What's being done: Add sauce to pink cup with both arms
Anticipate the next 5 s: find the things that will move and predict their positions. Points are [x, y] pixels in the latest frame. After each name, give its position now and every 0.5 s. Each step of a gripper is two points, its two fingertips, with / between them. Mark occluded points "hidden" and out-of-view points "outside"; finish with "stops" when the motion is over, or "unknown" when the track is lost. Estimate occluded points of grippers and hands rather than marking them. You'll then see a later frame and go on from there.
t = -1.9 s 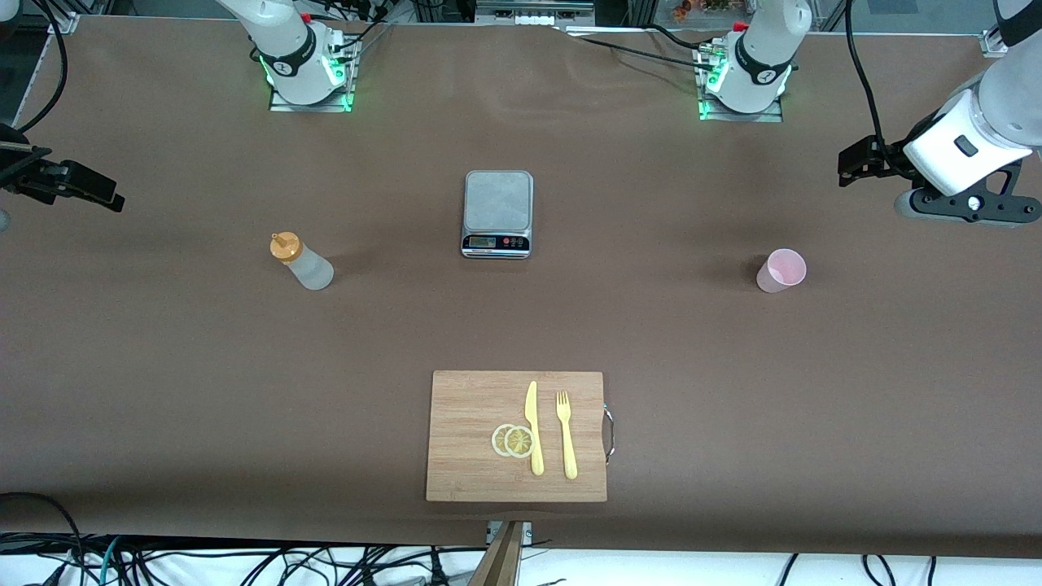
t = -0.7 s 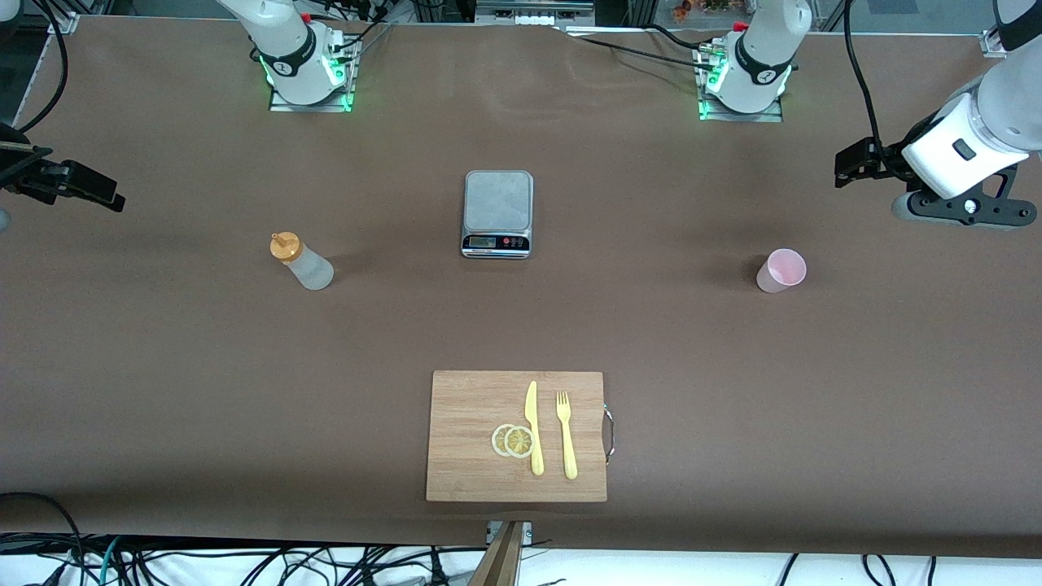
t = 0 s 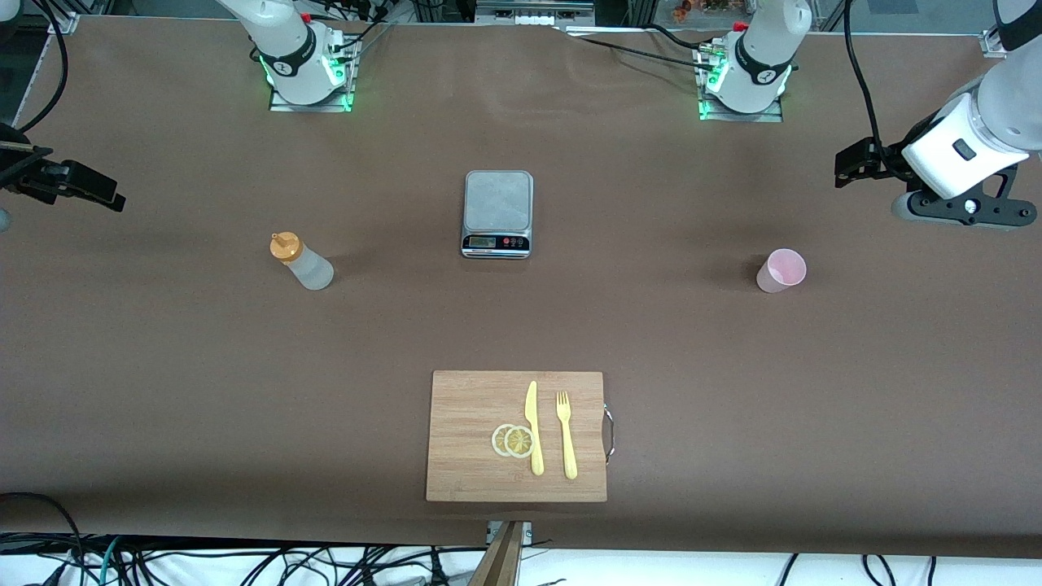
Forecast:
robot's left gripper: [840, 180]/[905, 188] [840, 182]/[905, 189] [840, 182]/[905, 189] [840, 182]/[905, 189] [841, 182]/[906, 190] [842, 183]/[908, 190] [842, 185]/[907, 192] [842, 185]/[907, 192] [841, 186]/[906, 193] [844, 199]/[907, 204] [840, 230]/[898, 232]

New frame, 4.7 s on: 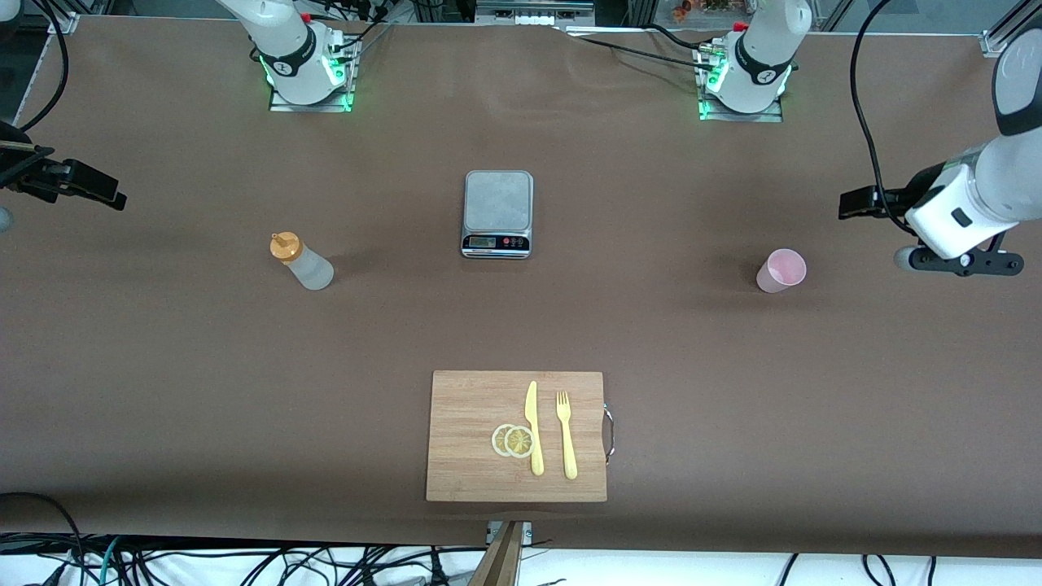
pink cup: [781, 270] [781, 270] [781, 270] [781, 270] [781, 270] [781, 270] [783, 274] [740, 275] [638, 243] [528, 205] [509, 198]
robot's left gripper: [843, 211]/[903, 215] [835, 254]/[889, 257] [820, 278]/[866, 282] [797, 273]/[840, 278] [789, 272]/[831, 276] [790, 271]/[820, 273] [798, 273]/[800, 273] [768, 276]/[769, 276] [627, 233]/[629, 234] [543, 198]/[545, 199] [518, 192]/[520, 192]

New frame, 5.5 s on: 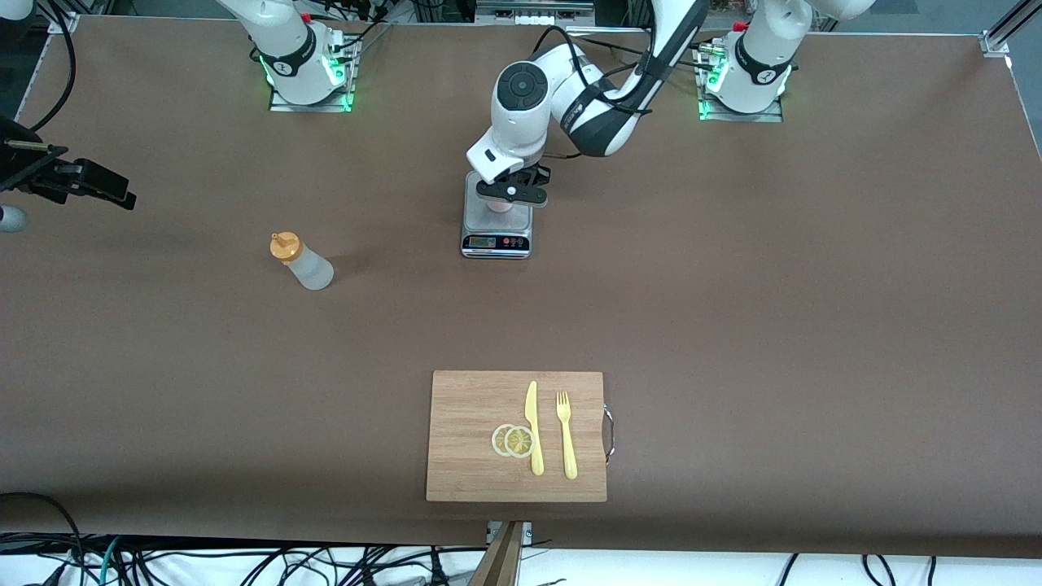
robot's left gripper: [513, 187]/[515, 187] [486, 187]/[515, 191] [524, 197]/[575, 202] [677, 236]/[734, 241] [807, 213]/[869, 216] [845, 199]/[906, 198] [840, 191]/[903, 191] stops
robot's right gripper: [70, 198]/[132, 203] [71, 198]/[134, 203] [99, 222]/[159, 211] [150, 256]/[185, 224] [201, 273]/[209, 228] [254, 283]/[251, 239] [277, 284]/[274, 242] [307, 285]/[303, 243] [326, 287]/[321, 246] [329, 274]/[324, 250] [334, 275]/[328, 257]

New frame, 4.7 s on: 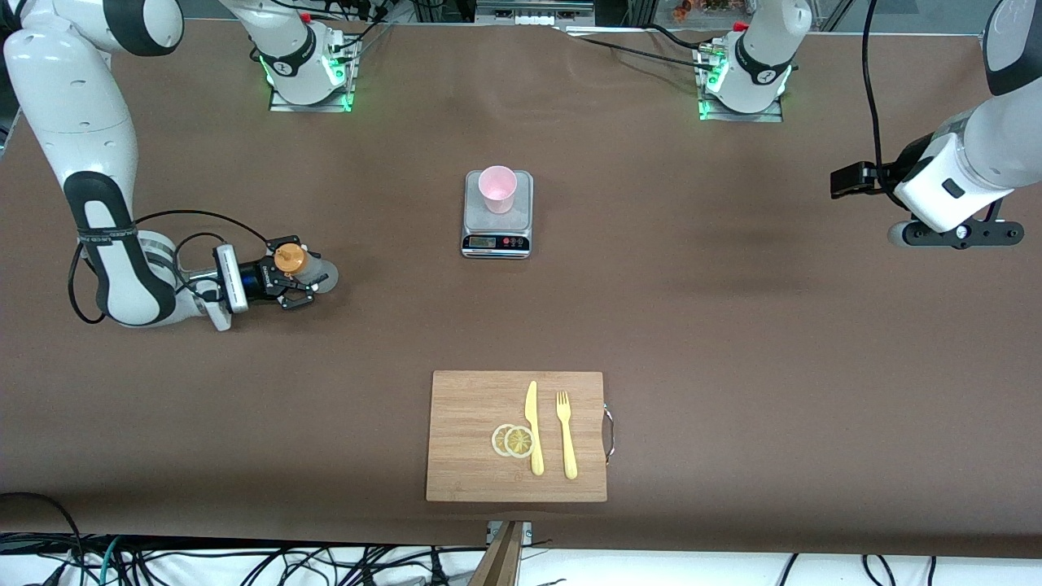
sauce bottle with orange cap: [306, 267] [322, 266] [359, 255] [399, 228] [415, 206] [423, 198] [428, 192] stops
robot's right gripper: [332, 274]/[327, 253] [335, 276]/[329, 259] [372, 259]/[369, 242] [400, 239]/[397, 222] [411, 217]/[409, 200] [411, 205]/[410, 188] [418, 200]/[416, 183] [419, 203]/[417, 186] [418, 205]/[417, 188] [421, 209]/[420, 192] [419, 200]/[418, 183]

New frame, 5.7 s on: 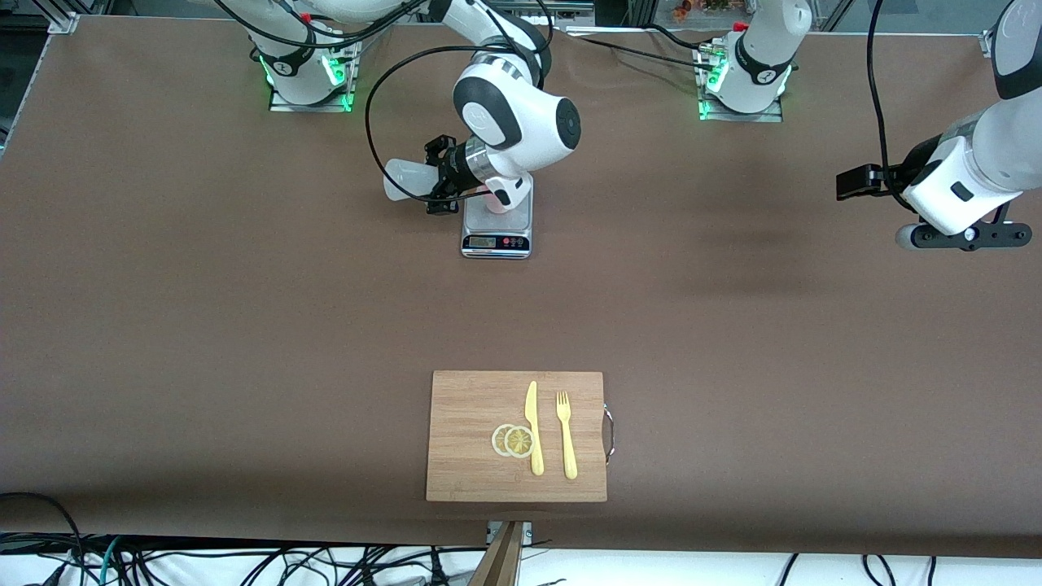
sauce bottle with orange cap: [433, 181] [433, 183] [434, 185] [428, 198] [412, 224] [379, 249] [311, 278] [283, 274] [274, 269] [281, 263] [282, 261]
robot's right gripper: [418, 196]/[418, 179] [419, 199]/[419, 182] [417, 204]/[417, 187] [416, 210]/[415, 193] [405, 233]/[403, 215] [376, 263]/[372, 245] [330, 284]/[326, 266] [305, 282]/[301, 264] [303, 272]/[299, 255] [309, 265]/[305, 250] [294, 277]/[282, 237]

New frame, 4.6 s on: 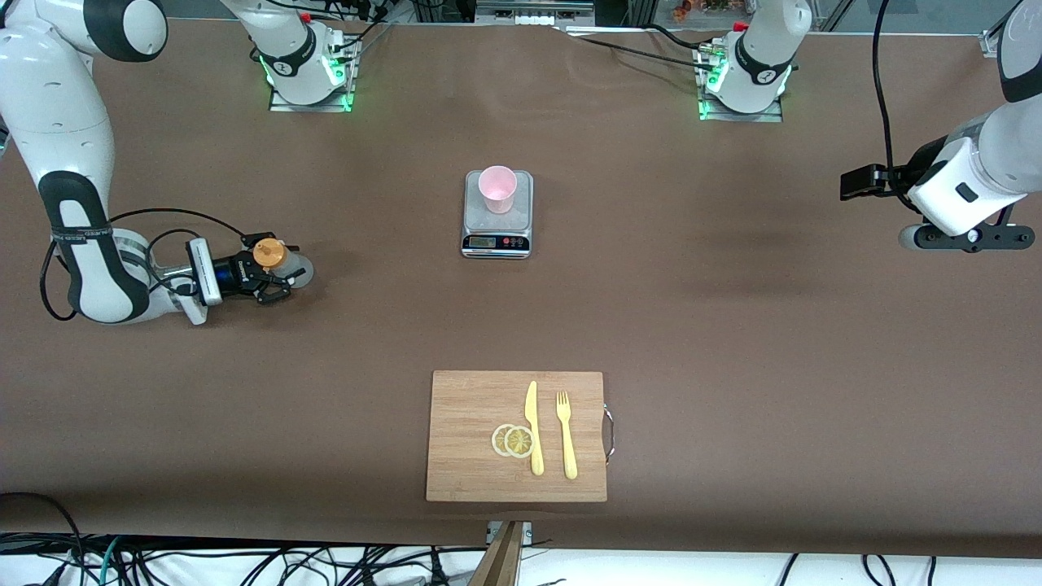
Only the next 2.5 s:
robot's right gripper: [309, 267]/[303, 247] [288, 277]/[275, 237] [237, 278]/[225, 234] [183, 277]/[193, 229] [153, 266]/[201, 235] [117, 238]/[179, 233]

